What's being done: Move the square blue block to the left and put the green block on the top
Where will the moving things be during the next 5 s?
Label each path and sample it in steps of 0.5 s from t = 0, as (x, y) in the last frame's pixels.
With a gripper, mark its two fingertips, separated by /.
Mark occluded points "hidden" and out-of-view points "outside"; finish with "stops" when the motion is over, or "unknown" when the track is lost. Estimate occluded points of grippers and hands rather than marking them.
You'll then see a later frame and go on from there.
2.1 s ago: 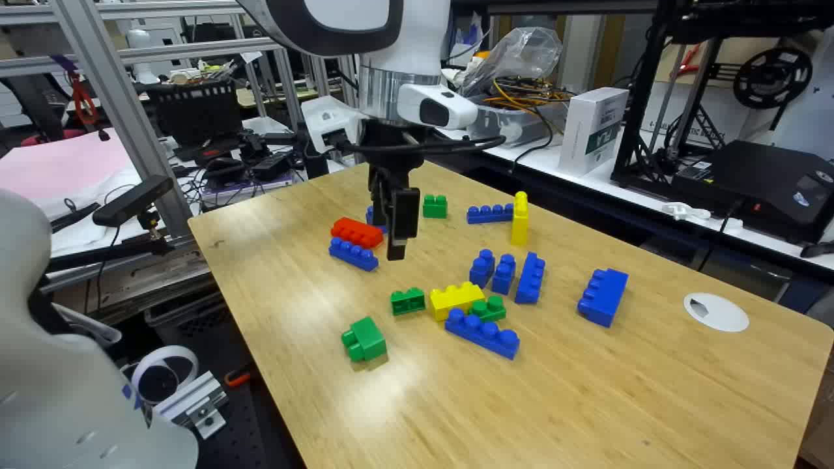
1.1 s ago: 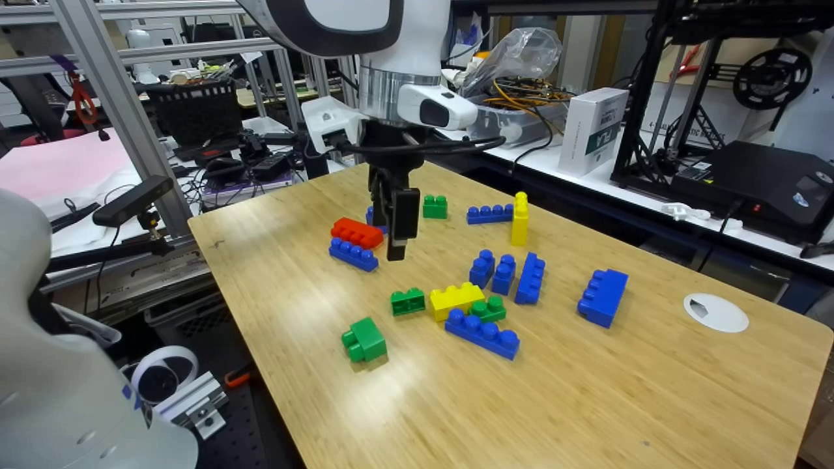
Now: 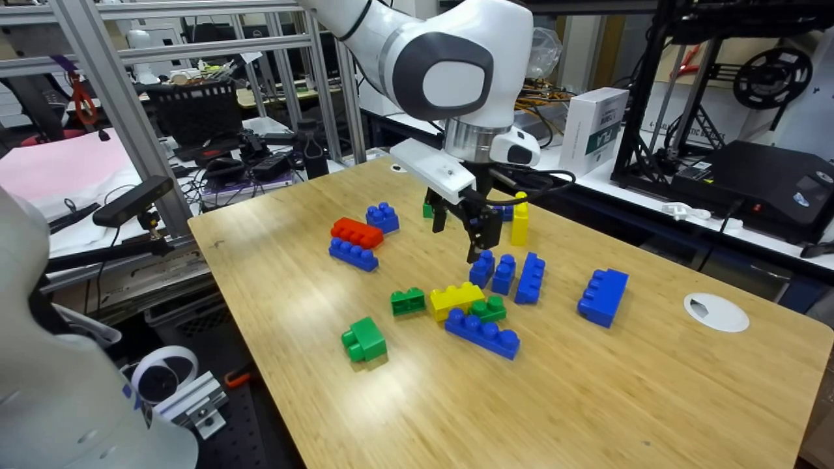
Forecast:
small blue block: (503, 275) (503, 275) (503, 275) (503, 275) (503, 275) (499, 274) (493, 271) (492, 270) (490, 271) stops
gripper: (473, 260)/(440, 233) (494, 255)/(453, 235) (512, 256)/(467, 241) (522, 260)/(479, 248) (524, 270)/(482, 255) (507, 270)/(467, 253) (501, 269)/(461, 252) (500, 264)/(461, 249) (501, 265)/(460, 254) (502, 274)/(459, 266) (481, 286)/(440, 278)

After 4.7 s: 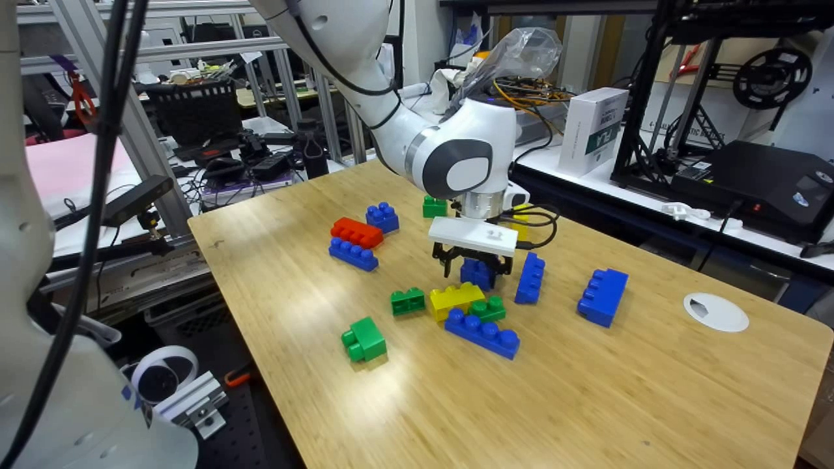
small blue block: (470, 271) (466, 268) (462, 264) (461, 263) (461, 263) (461, 263) (463, 263) (464, 262) (465, 263) (465, 263) (456, 263)
gripper: (491, 284)/(449, 276) (480, 281)/(440, 273) (489, 272)/(451, 260) (489, 273)/(454, 258) (490, 273)/(457, 257) (492, 271)/(459, 257) (497, 266)/(463, 254) (499, 263)/(464, 253) (500, 263)/(465, 252) (496, 270)/(467, 260) (487, 270)/(464, 261)

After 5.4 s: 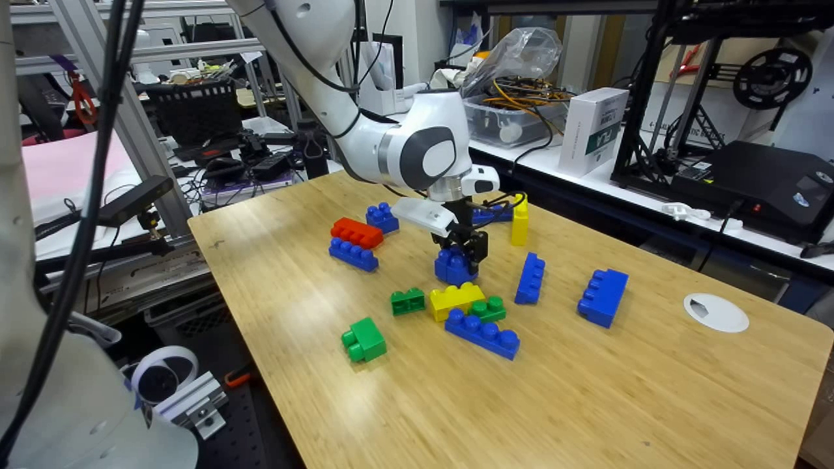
small blue block: (448, 263) (432, 260) (421, 258) (416, 257) stops
small blue block: (463, 270) (445, 267) (433, 263) stops
gripper: (473, 271)/(451, 261) (455, 268)/(435, 257) (443, 264)/(424, 253) (439, 262)/(420, 251) (436, 261)/(417, 250) (435, 265)/(407, 250) (443, 246)/(416, 232) (465, 233)/(442, 215) (499, 252)/(478, 227) (506, 272)/(486, 246) (508, 288)/(488, 260)

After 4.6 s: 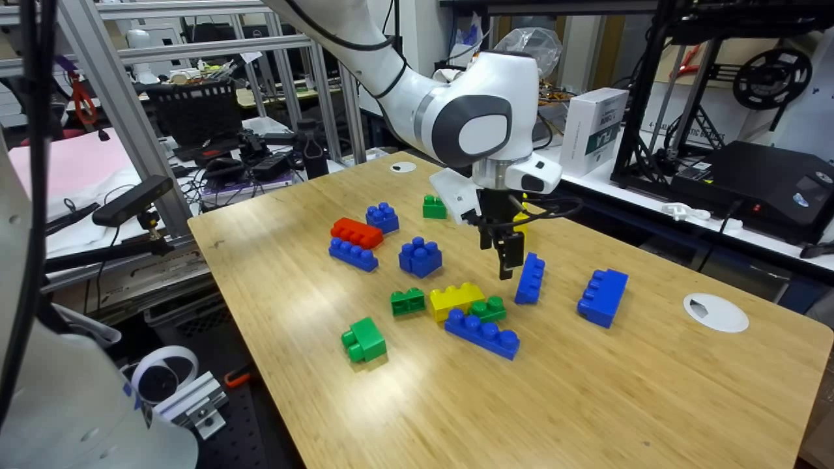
small green block: (487, 310) (487, 310) (487, 310) (487, 310) (487, 310) (487, 310) (487, 310) (487, 310) (487, 291) (477, 253) (447, 235)
gripper: (506, 277)/(486, 250) (508, 290)/(488, 262) (507, 301)/(486, 271) (504, 310)/(483, 280) (505, 312)/(482, 281) (508, 312)/(484, 282) (509, 318)/(484, 288) (506, 318)/(490, 299) (505, 309)/(495, 298) (488, 235)/(475, 228) (444, 212)/(429, 207)

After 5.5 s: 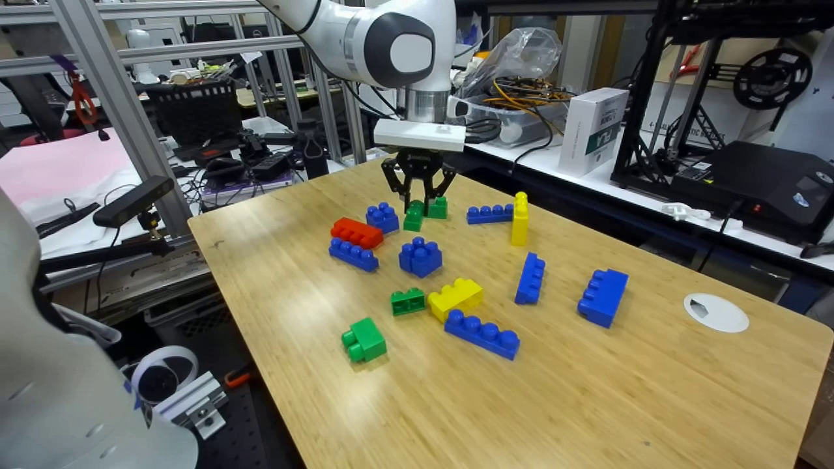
small green block: (414, 216) (422, 218) (430, 219) (435, 220) (432, 225) (424, 226) (418, 224) (417, 226) (420, 231) (422, 237) (421, 239)
gripper: (426, 214)/(410, 212) (433, 218)/(417, 219) (436, 218)/(422, 221) (437, 218)/(423, 221) (434, 224)/(420, 227) (424, 224)/(412, 228) (415, 220)/(405, 224) (415, 217)/(405, 222) (418, 223)/(408, 229) (419, 230)/(409, 237) (421, 232)/(412, 239)

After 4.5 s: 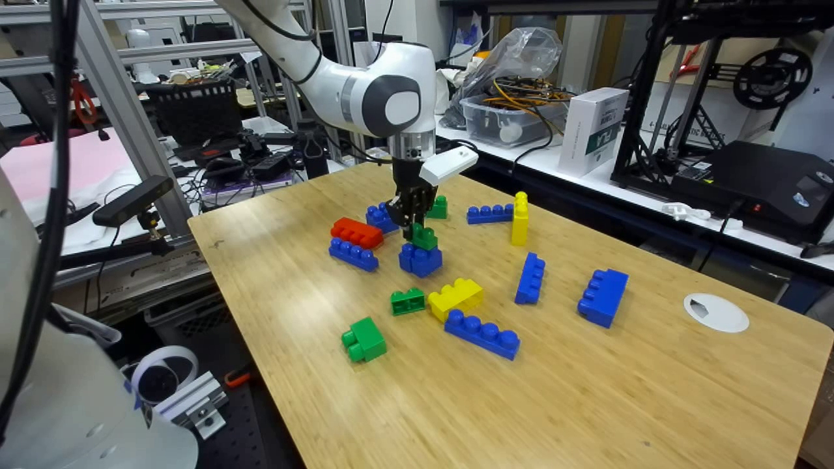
small blue block: (412, 255) (410, 256) (408, 257) (406, 258) (405, 258) (405, 259) (405, 259) (400, 265) stops
small blue block: (427, 261) (425, 262) (423, 263) (421, 264) (419, 264) (419, 265) (420, 266) (413, 271) stops
small green block: (422, 237) (420, 239) (419, 241) (417, 242) (416, 242) (416, 243) (417, 244) (411, 249) stops
gripper: (419, 231)/(409, 237) (420, 232)/(412, 239) (416, 236)/(408, 243) (414, 236)/(405, 242) (413, 235)/(404, 241) (415, 237)/(406, 244) (416, 237)/(405, 245) (421, 234)/(396, 250) (424, 228)/(398, 246) (431, 217)/(403, 234) (429, 218)/(404, 231)

